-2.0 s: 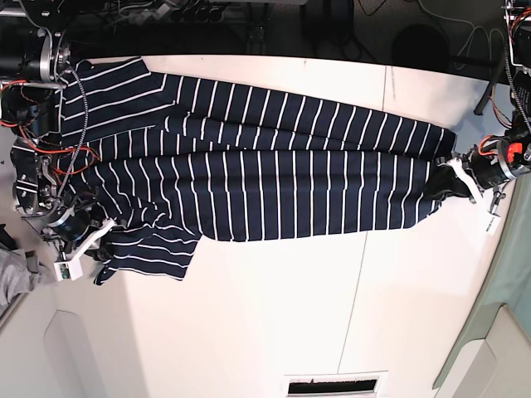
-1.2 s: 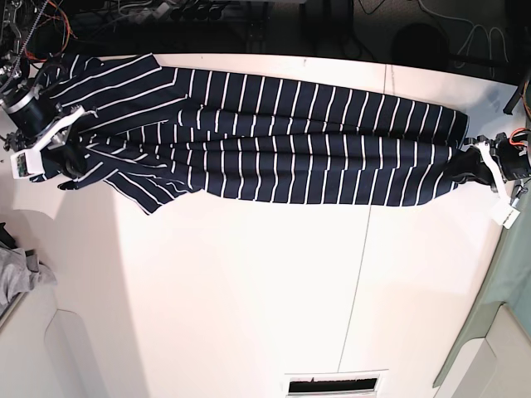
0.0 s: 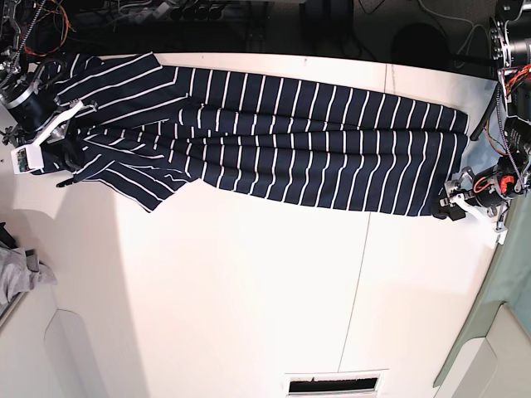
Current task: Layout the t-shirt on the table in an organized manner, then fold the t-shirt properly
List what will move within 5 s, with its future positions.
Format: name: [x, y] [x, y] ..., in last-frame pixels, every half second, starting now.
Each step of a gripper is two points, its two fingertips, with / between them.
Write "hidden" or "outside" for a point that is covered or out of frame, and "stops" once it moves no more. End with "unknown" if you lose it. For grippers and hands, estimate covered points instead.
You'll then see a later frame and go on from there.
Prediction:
navy striped t-shirt: [247, 138] [246, 137] [243, 130] [239, 123] [236, 121] [235, 119] [235, 119] [235, 119] [235, 119] [235, 119] [227, 120]
robot's left gripper: [453, 210]/[430, 215] [419, 194]/[415, 194] [449, 226]/[448, 226] [447, 159]/[446, 159] [436, 145]/[426, 139] [452, 164]/[442, 159] [468, 163]/[453, 157] [462, 145]/[442, 141] [468, 136]/[445, 132] [456, 132]/[433, 127] [441, 135]/[439, 135]
robot's right gripper: [80, 173]/[77, 174] [80, 174]/[77, 175] [66, 181]/[64, 182] [56, 163]/[54, 163] [78, 117]/[76, 117] [37, 130]/[26, 126] [64, 158]/[64, 158] [108, 135]/[108, 135] stops

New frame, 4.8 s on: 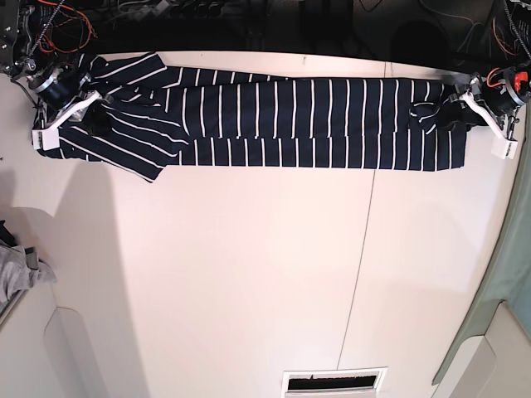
navy striped t-shirt: [235, 119] [216, 122] [199, 123] [188, 119] [188, 119] [188, 120] [188, 121] [188, 122] [178, 148] [211, 155] [227, 148]
robot's left gripper: [447, 134]/[434, 131] [438, 152]/[435, 151] [318, 145]/[316, 143] [256, 145]/[235, 127] [270, 150]/[249, 133] [322, 159]/[300, 143] [322, 159]/[300, 143] [376, 168]/[355, 156] [337, 120]/[318, 113] [310, 119]/[291, 111] [311, 122]/[291, 114]
robot's right gripper: [108, 135]/[108, 135] [108, 135]/[108, 135] [108, 137]/[107, 137] [108, 139]/[108, 139] [95, 166]/[80, 165] [42, 143]/[19, 137] [91, 132]/[71, 125] [82, 134]/[80, 133] [59, 180]/[58, 180] [146, 211]/[143, 211] [286, 142]/[267, 156]

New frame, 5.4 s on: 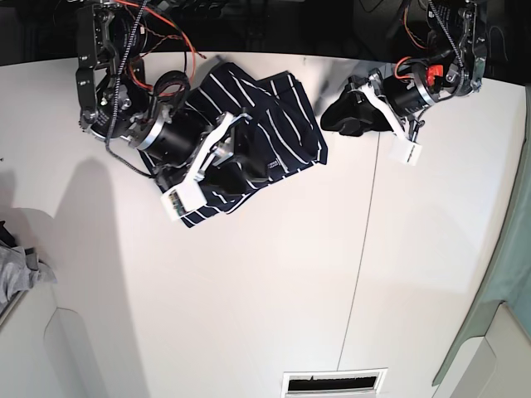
navy striped t-shirt: [235, 141] [235, 141] [240, 143] [246, 146] [247, 146] [249, 147] [251, 148] [248, 149] [250, 151] [258, 155] [265, 161]
robot's left gripper: [337, 136]/[318, 128] [320, 150]/[319, 149] [269, 95]/[268, 95] [290, 171]/[289, 171] [318, 227]/[317, 227] [291, 146]/[290, 145] [264, 126]/[263, 125] [269, 163]/[269, 162] [273, 123]/[272, 122] [285, 130]/[285, 129] [296, 169]/[295, 168]
robot's right gripper: [263, 186]/[242, 196] [152, 273]/[152, 273] [202, 231]/[202, 231] [205, 185]/[205, 185] [183, 185]/[183, 185] [242, 233]/[242, 233] [250, 185]/[250, 185] [253, 227]/[253, 227] [167, 232]/[167, 232] [177, 174]/[177, 174] [214, 164]/[214, 164]

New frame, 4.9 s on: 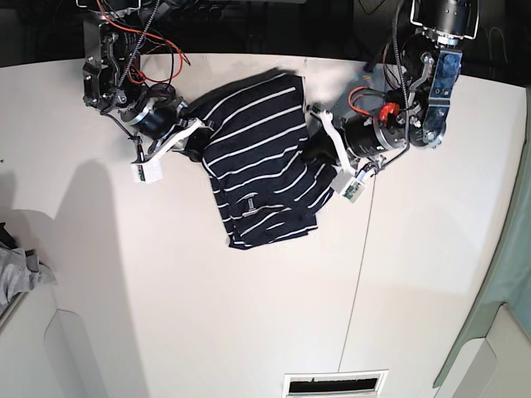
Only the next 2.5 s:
navy striped t-shirt: [264, 158] [270, 171] stops
robot's left gripper: [294, 156]/[293, 155] [298, 193]/[297, 192] [320, 170]/[319, 170] [358, 80]/[357, 79] outside outside
robot's right gripper: [208, 164]/[208, 164] [228, 166]/[228, 166] [190, 166]/[190, 166] [175, 95]/[175, 95] outside outside

